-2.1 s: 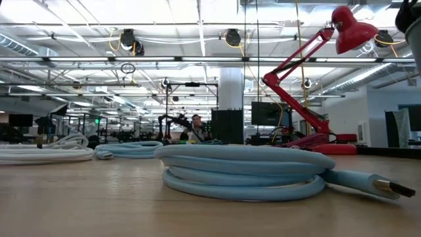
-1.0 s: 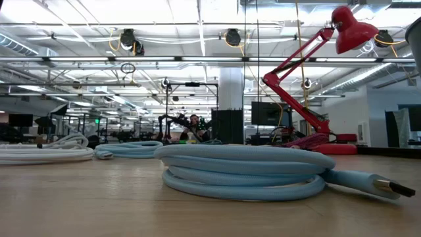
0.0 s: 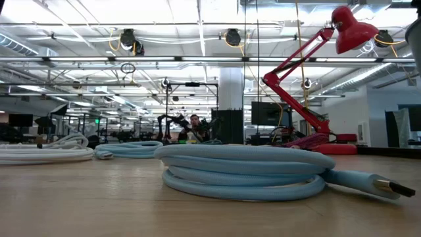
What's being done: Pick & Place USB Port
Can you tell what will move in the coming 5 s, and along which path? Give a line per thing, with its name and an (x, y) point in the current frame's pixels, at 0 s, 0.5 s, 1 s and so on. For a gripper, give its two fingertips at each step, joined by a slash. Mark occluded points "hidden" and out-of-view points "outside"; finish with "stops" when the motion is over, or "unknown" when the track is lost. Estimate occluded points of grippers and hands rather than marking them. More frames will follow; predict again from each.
left gripper: outside outside (168, 11)/(176, 7) (149, 41)/(157, 40) (151, 84)/(159, 81) (190, 66)/(198, 61) (198, 62)/(203, 55) (126, 90)/(135, 90) (64, 54)/(70, 53) outside outside
right gripper: outside outside (291, 32)/(292, 17) (243, 51)/(239, 36) (235, 44)/(231, 30) (257, 18)/(257, 1) (279, 29)/(280, 13) (285, 18)/(288, 1) (293, 18)/(296, 1) (291, 11)/(294, 0) (290, 5)/(294, 0)

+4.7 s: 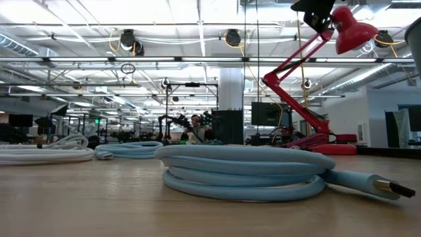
light blue coiled USB cable: (259, 173) (259, 173) (259, 173) (259, 173) (259, 173) (262, 173) (304, 170) (304, 170) (312, 170) (321, 169) (335, 169)
white plastic bin: hidden hidden hidden hidden (3, 111) (49, 118) (95, 109) (96, 109) (106, 110) (119, 112) (156, 113)
left gripper: outside outside outside outside outside (115, 96)/(119, 90) (226, 65)/(231, 64) outside outside outside outside

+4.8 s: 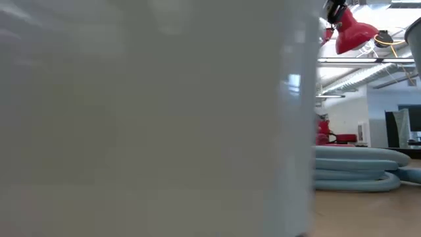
white plastic bin: (153, 113) (159, 113) (162, 113) (162, 113) (191, 116) (210, 118) stops

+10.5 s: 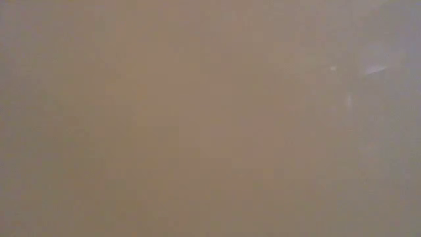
white plastic bin: (210, 118) (210, 118) (210, 118) (210, 118) (210, 118) (210, 118) (210, 118) (210, 118) (210, 118) (188, 118) (174, 118)

